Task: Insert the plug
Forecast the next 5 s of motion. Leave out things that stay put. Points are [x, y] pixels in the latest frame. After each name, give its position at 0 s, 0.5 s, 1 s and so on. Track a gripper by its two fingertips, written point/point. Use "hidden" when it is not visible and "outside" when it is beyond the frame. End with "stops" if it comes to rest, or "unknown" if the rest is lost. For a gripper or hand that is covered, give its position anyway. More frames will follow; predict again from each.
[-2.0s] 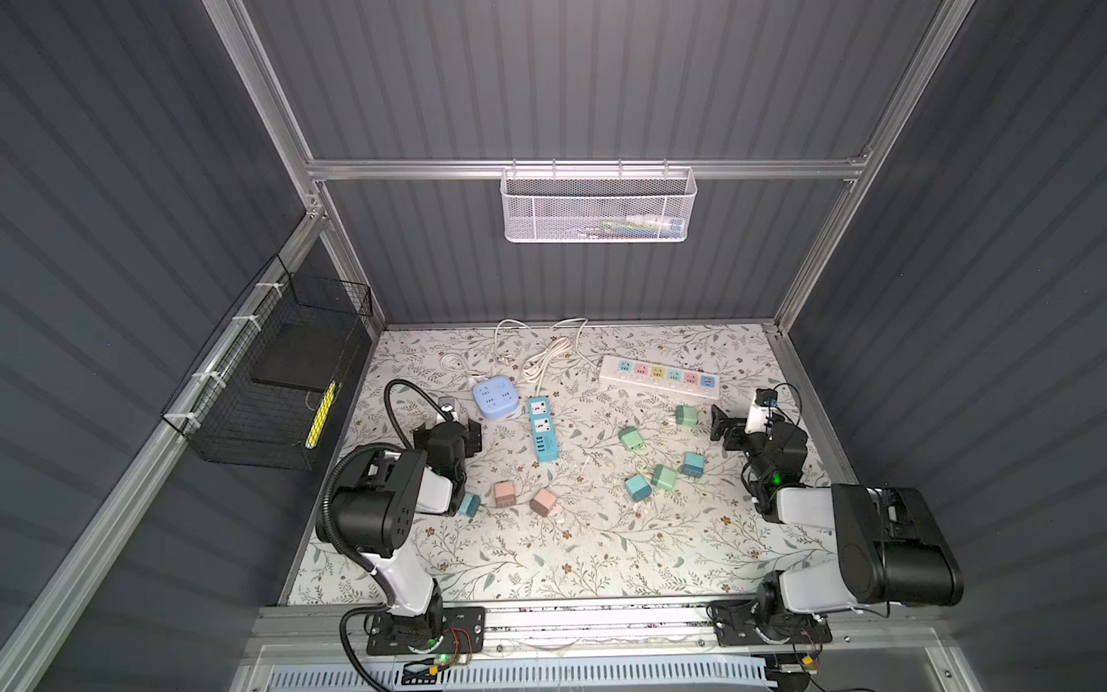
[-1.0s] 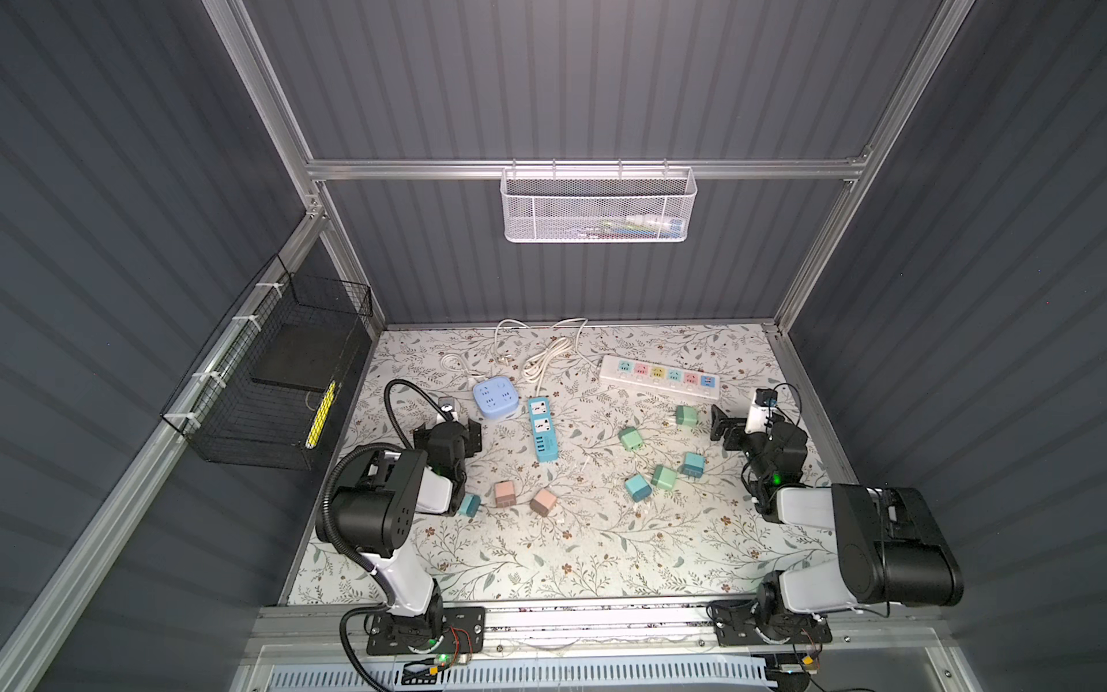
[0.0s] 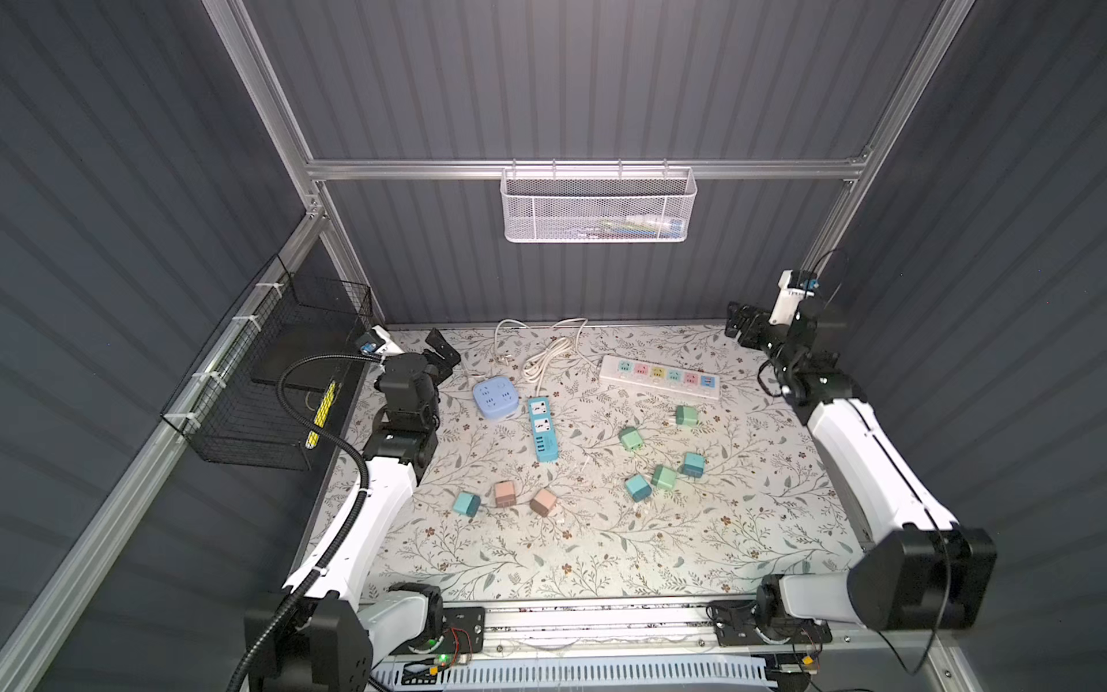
white power strip: [659, 375] [659, 375] [659, 375] [647, 398] [634, 417] [624, 424] stops
green plug: [631, 438] [631, 438] [631, 438] [631, 438] [621, 443] [607, 450] [607, 450] [607, 450] [607, 450] hidden hidden
green plug: [687, 415] [687, 415] [687, 415] [666, 442] [642, 464] [628, 472] stops
robot's left gripper: [401, 362]/[437, 333] [465, 401]/[492, 376] [481, 398]/[507, 376] [481, 394]/[508, 374] [499, 400]/[526, 384] [552, 441]/[582, 445] [580, 408]/[600, 411] [582, 419]/[598, 423] [585, 433]/[599, 437] [584, 449]/[596, 454] [580, 475]/[592, 481]
robot's right gripper: [728, 305]/[767, 315] [688, 344]/[714, 355] [671, 353]/[694, 368] [656, 381]/[679, 394] [624, 419]/[651, 430] [656, 419]/[684, 427] [666, 439]/[690, 445] [670, 439]/[694, 445] [672, 444]/[697, 450] [672, 441]/[698, 448] [675, 435]/[702, 441]

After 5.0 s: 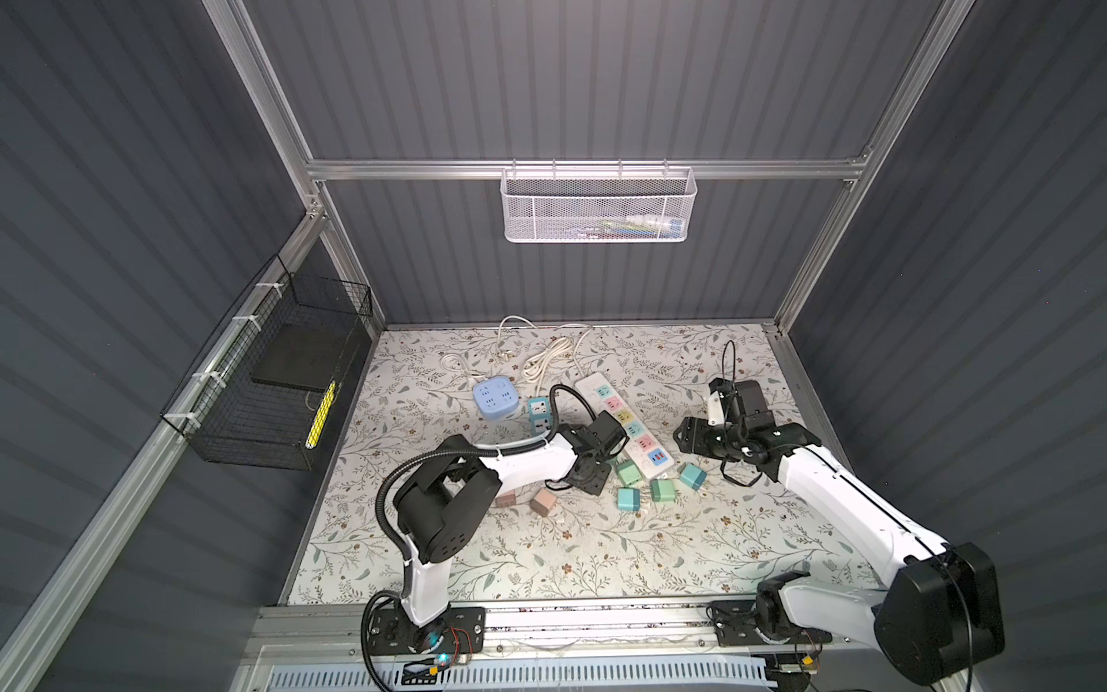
green plug: hidden [605, 453] hidden hidden hidden [600, 433] [608, 427] [611, 423] [613, 415] [612, 391] [602, 383]
robot's left gripper: [580, 475]/[592, 481] [589, 429]/[610, 438] [593, 450]/[618, 461] [591, 447]/[610, 455] [585, 443]/[600, 451] [592, 429]/[607, 439] [607, 420]/[622, 431] [607, 420]/[621, 432] [574, 408]/[607, 425] [511, 416]/[550, 418] [508, 417]/[547, 418]
robot's right gripper: [675, 435]/[702, 441] [674, 430]/[703, 437] [673, 433]/[704, 439] [672, 436]/[703, 442] [671, 436]/[698, 442] [645, 418]/[664, 418] [614, 420]/[632, 419] [606, 422]/[616, 421] [614, 409]/[623, 407] [607, 390]/[616, 386] [598, 383]/[607, 379]

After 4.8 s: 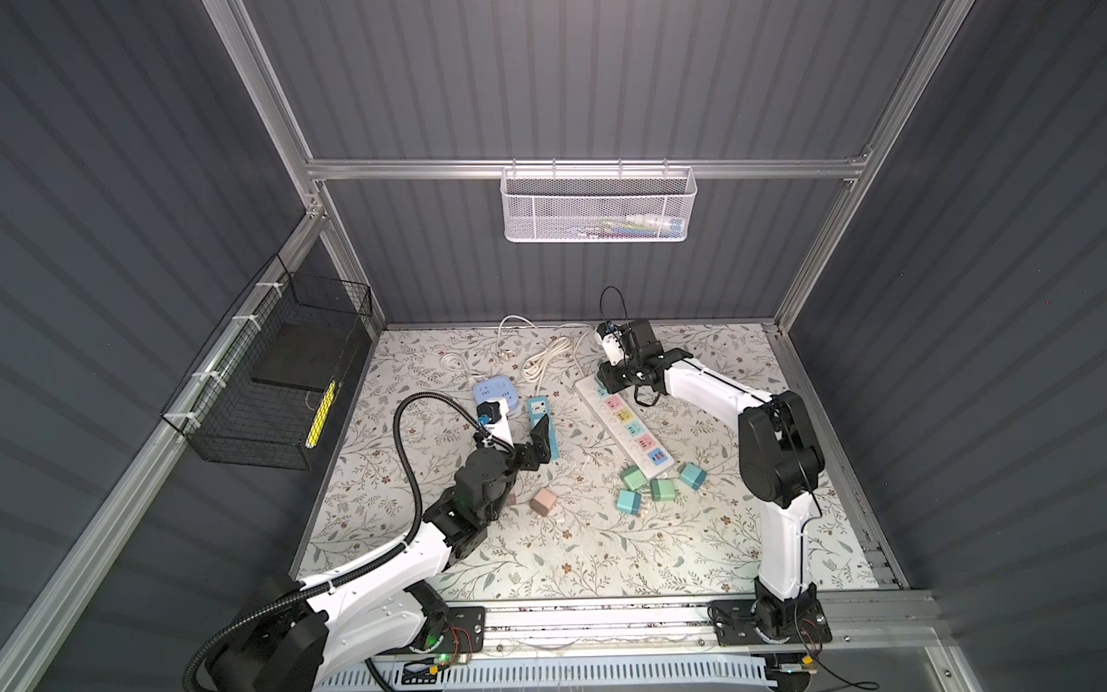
robot's right gripper: [598, 377]/[607, 373] [598, 383]/[607, 379] [598, 387]/[607, 383] [596, 394]/[605, 390] [596, 395]/[605, 391] [595, 396]/[604, 392] [593, 403]/[606, 396] [592, 394]/[613, 384] [600, 390]/[619, 383] [601, 389]/[626, 380] [614, 438]/[647, 424]

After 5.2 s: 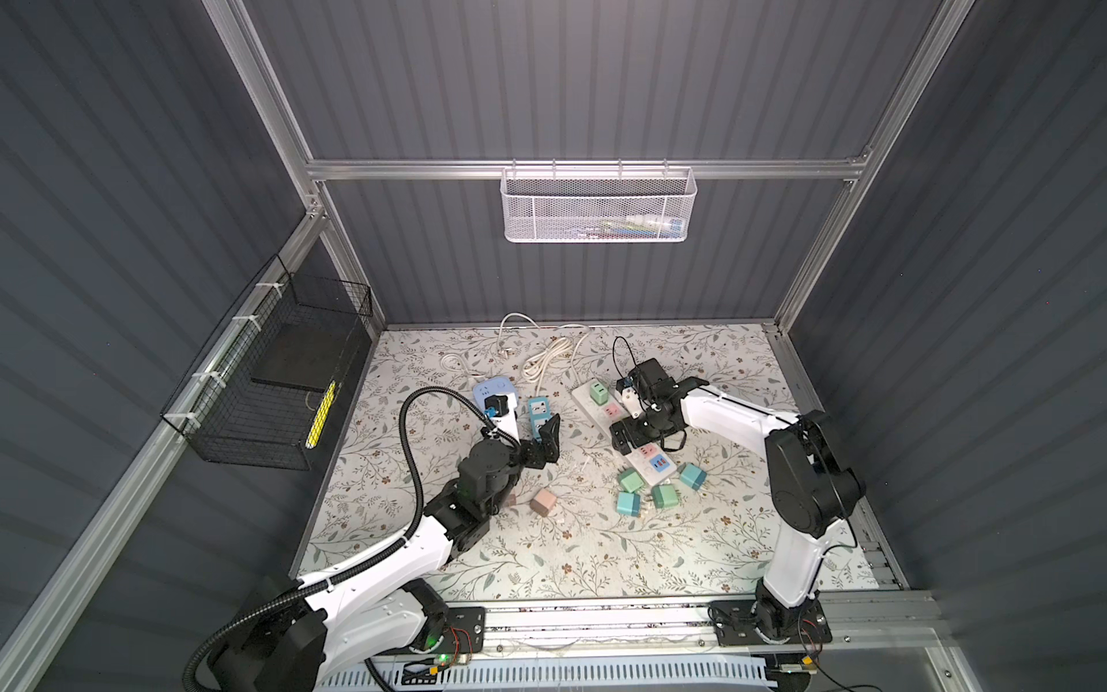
pink plug: [543, 502] [543, 502] [543, 502] hidden hidden hidden hidden hidden [585, 452] [590, 444] [595, 436]
robot's left gripper: [518, 414]/[558, 416] [516, 413]/[556, 416] [519, 418]/[558, 419] [526, 462]/[556, 464] [534, 498]/[562, 508] [535, 513]/[563, 523] [533, 513]/[551, 519] [550, 475]/[568, 481] [587, 440]/[602, 451] [593, 436]/[607, 447] [579, 430]/[603, 446]
robot's right gripper: [614, 447]/[647, 433] [612, 445]/[641, 435] [600, 434]/[633, 428] [623, 435]/[659, 429] [626, 433]/[660, 428] [629, 426]/[664, 421] [625, 437]/[652, 436] [624, 436]/[648, 435] [610, 425]/[625, 422] [592, 439]/[604, 437] [592, 433]/[600, 431]

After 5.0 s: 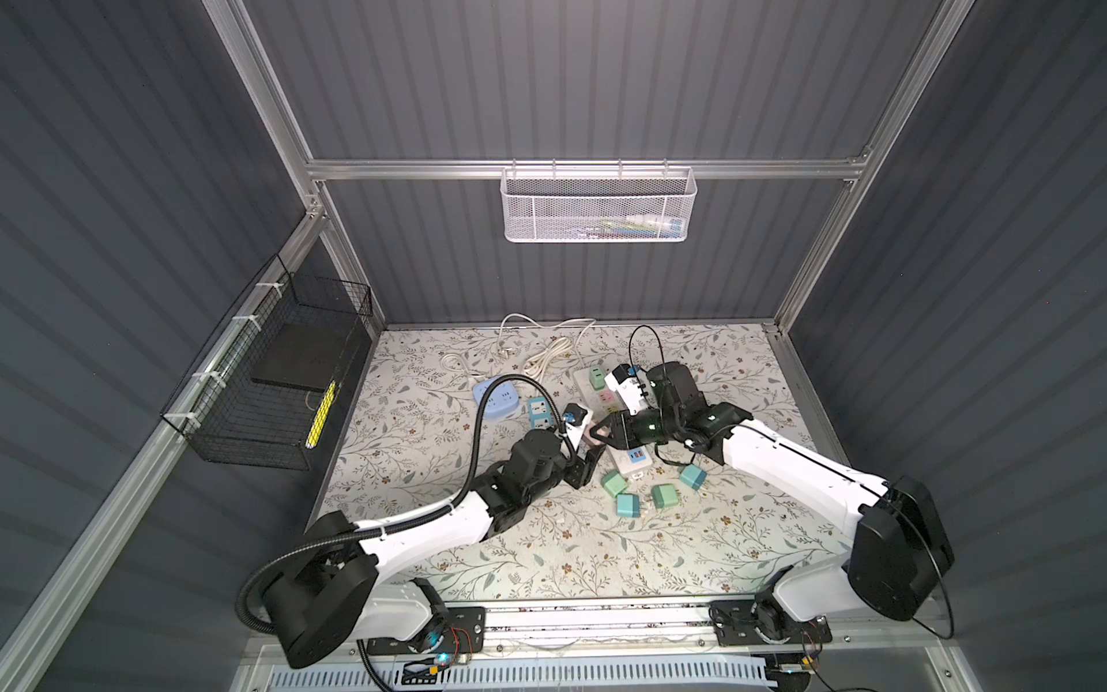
pink plug: [595, 436] hidden hidden hidden hidden hidden hidden hidden hidden [604, 391] [604, 391]
robot's left gripper: [579, 430]/[603, 446] [496, 436]/[541, 434] [484, 444]/[529, 436] [481, 447]/[526, 439] stops
robot's right gripper: [592, 433]/[600, 431] [606, 412]/[616, 408] [603, 395]/[613, 392] [601, 388]/[611, 386] [600, 389]/[609, 386] [598, 392]/[608, 390] [597, 394]/[607, 391] [589, 407]/[613, 400] [595, 383]/[620, 377] [604, 387]/[628, 382] [608, 387]/[633, 382]

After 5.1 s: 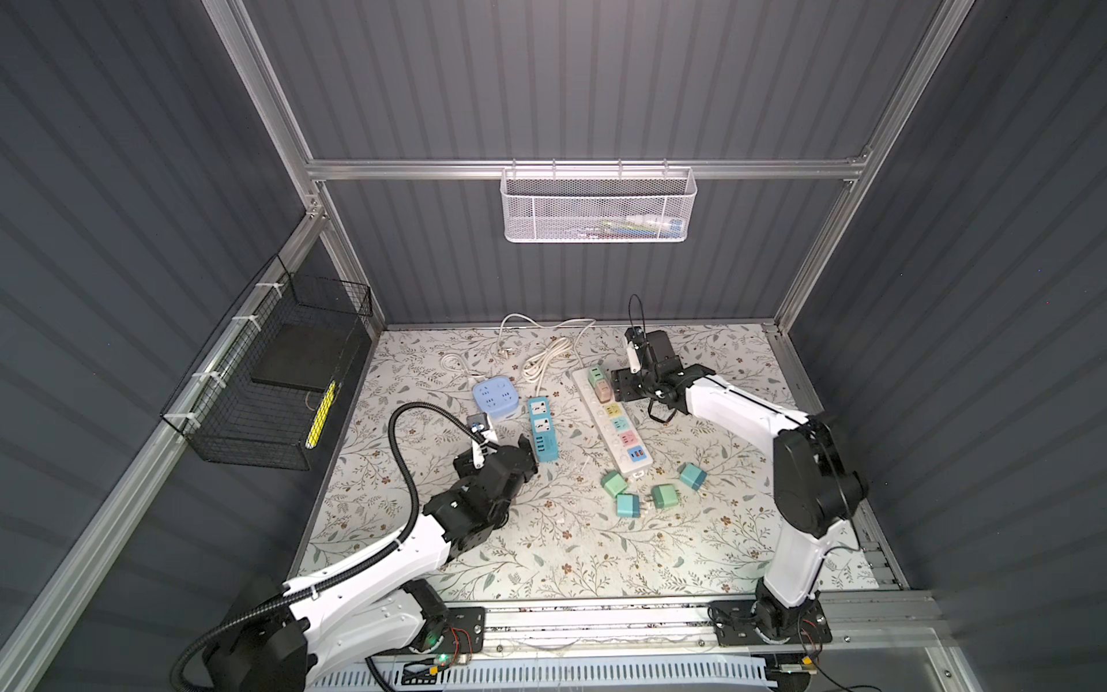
robot's left gripper: [477, 448]/[522, 437] [476, 460]/[523, 454] [483, 481]/[524, 479] [491, 496]/[523, 495] [498, 500]/[522, 500] [506, 494]/[524, 495] [528, 464]/[547, 467] [576, 430]/[594, 439] [597, 423]/[613, 435] [600, 423]/[615, 435] [592, 415]/[615, 434]
robot's right gripper: [611, 383]/[638, 377] [638, 374]/[661, 376] [642, 387]/[663, 388] [639, 413]/[660, 412] [637, 415]/[659, 413] [636, 418]/[657, 415] [635, 418]/[655, 415] [631, 415]/[650, 411] [602, 427]/[619, 422] [599, 428]/[610, 426] [597, 422]/[605, 420]

